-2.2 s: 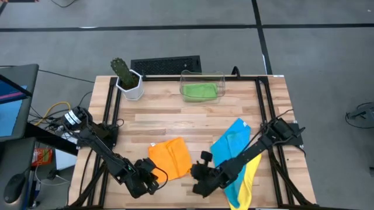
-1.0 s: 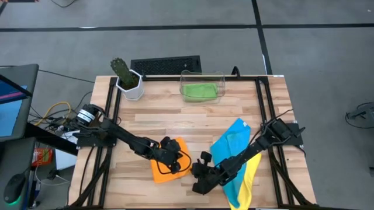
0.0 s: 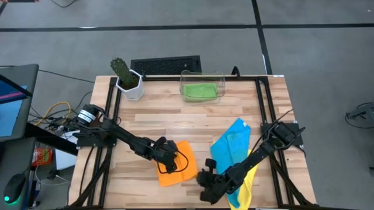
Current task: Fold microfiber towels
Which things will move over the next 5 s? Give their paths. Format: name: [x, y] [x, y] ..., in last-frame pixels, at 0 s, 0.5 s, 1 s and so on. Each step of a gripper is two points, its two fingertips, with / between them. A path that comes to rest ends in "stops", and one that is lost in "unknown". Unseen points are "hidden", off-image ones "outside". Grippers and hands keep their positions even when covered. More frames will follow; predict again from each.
robot's left gripper: [176, 157]/[176, 157] [182, 160]/[182, 160] [181, 159]/[181, 159] [182, 148]/[182, 148] [184, 148]/[184, 148] [184, 143]/[184, 143] [172, 142]/[172, 142] [159, 150]/[159, 150] [156, 151]/[156, 151] [157, 150]/[157, 150] [164, 155]/[164, 155]
robot's right gripper: [196, 178]/[196, 177] [192, 175]/[192, 175] [190, 177]/[190, 177] [186, 163]/[186, 163] [187, 150]/[187, 149] [191, 166]/[191, 166] [193, 170]/[193, 169] [175, 178]/[175, 177] [162, 187]/[161, 181] [166, 183]/[166, 179] [170, 191]/[170, 190]

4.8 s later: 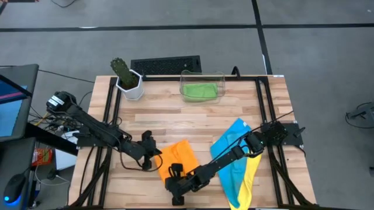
orange microfiber towel: [177, 163] [178, 167] [178, 168] [178, 168] [178, 168] [177, 167] [179, 166] [182, 165] [185, 163] [187, 162] [189, 160]
robot's left gripper: [162, 153]/[162, 153] [162, 166]/[162, 166] [160, 166]/[155, 173] [159, 161]/[154, 168] [155, 163]/[155, 163] [152, 162]/[152, 162] [155, 166]/[155, 166] [160, 165]/[160, 165] [169, 155]/[169, 155] [172, 149]/[172, 149] [172, 149]/[172, 149]
robot's right gripper: [168, 186]/[168, 186] [172, 194]/[172, 193] [174, 197]/[174, 196] [174, 197]/[174, 197] [173, 196]/[173, 195] [173, 193]/[173, 193] [175, 194]/[175, 194] [189, 186]/[189, 185] [195, 178]/[196, 178] [200, 170]/[200, 169] [203, 167]/[203, 165]

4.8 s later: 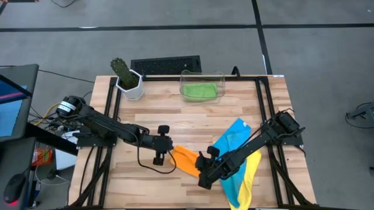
robot's left gripper: [174, 148]/[174, 148] [172, 146]/[172, 147] [178, 157]/[178, 157] [179, 155]/[179, 155] [187, 161]/[187, 161] [186, 150]/[186, 150] [187, 152]/[187, 152] [187, 151]/[187, 151] [187, 157]/[187, 157] [187, 153]/[187, 153] [183, 153]/[183, 153]
robot's right gripper: [201, 167]/[201, 166] [204, 168]/[205, 165] [204, 165]/[206, 159] [209, 163]/[211, 157] [208, 166]/[209, 163] [209, 161]/[210, 158] [205, 159]/[206, 156] [206, 161]/[207, 158] [208, 156]/[209, 152] [207, 155]/[209, 152] [212, 167]/[217, 164]

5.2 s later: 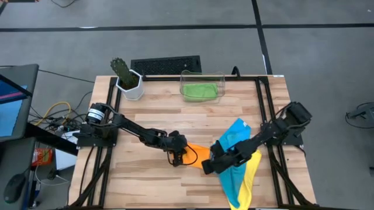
orange microfiber towel: [193, 156] [192, 157] [191, 159] [190, 159] [189, 159] [186, 147] [183, 135] [188, 99] [194, 76] [198, 78] [190, 82]
robot's left gripper: [183, 154]/[183, 154] [183, 156]/[183, 156] [181, 158]/[181, 158] [181, 159]/[181, 159] [181, 159]/[181, 159] [182, 160]/[182, 160] [163, 144]/[163, 144] [159, 140]/[159, 140] [156, 141]/[156, 141] stops
robot's right gripper: [205, 167]/[211, 165] [205, 163]/[212, 160] [203, 159]/[210, 157] [204, 160]/[210, 158] [202, 161]/[208, 159] [203, 160]/[203, 160] [198, 145]/[198, 145] [191, 98]/[192, 98] [198, 72]/[198, 72] [202, 76]/[202, 76] [191, 77]/[191, 77]

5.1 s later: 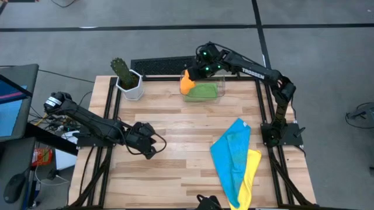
orange microfiber towel: [188, 82] [194, 88] [200, 89] [203, 91] stops
robot's left gripper: [156, 142]/[156, 142] [155, 141]/[155, 141] [156, 141]/[156, 141] [155, 141]/[155, 141] [157, 144]/[158, 146] [162, 142]/[164, 147] [161, 142]/[164, 147] [161, 141]/[164, 146] [161, 141]/[164, 146] [164, 140]/[167, 145] [175, 145]/[178, 150]
robot's right gripper: [189, 78]/[190, 78] [202, 83]/[202, 83] [207, 84]/[211, 83] [212, 83]/[217, 81] [239, 123]/[244, 118] [237, 139]/[245, 136] [229, 141]/[235, 137] [227, 146]/[233, 142] [234, 147]/[235, 147] [251, 145]/[253, 144] [258, 148]/[263, 145]

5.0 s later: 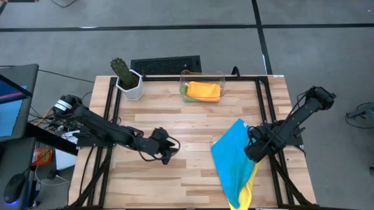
blue microfiber towel: [235, 159] [236, 159] [236, 159] [236, 159] [236, 159] [236, 159] [236, 159] [237, 159] [237, 161] [223, 167] [221, 170]
robot's left gripper: [175, 145]/[178, 150] [178, 149]/[181, 154] [179, 148]/[181, 153] [178, 149]/[180, 154] [182, 148]/[184, 152] [188, 138]/[190, 142] [187, 138]/[189, 143] [186, 139]/[188, 144] [186, 139]/[188, 144] [186, 141]/[188, 146] [185, 155]/[184, 160]
robot's right gripper: [258, 148]/[263, 145] [247, 146]/[252, 143] [245, 146]/[251, 142] [250, 144]/[254, 142] [250, 149]/[250, 149] [253, 152]/[258, 150] [249, 148]/[259, 145] [257, 151]/[262, 149] [253, 154]/[253, 154] [209, 169]/[210, 168] [221, 175]/[222, 174]

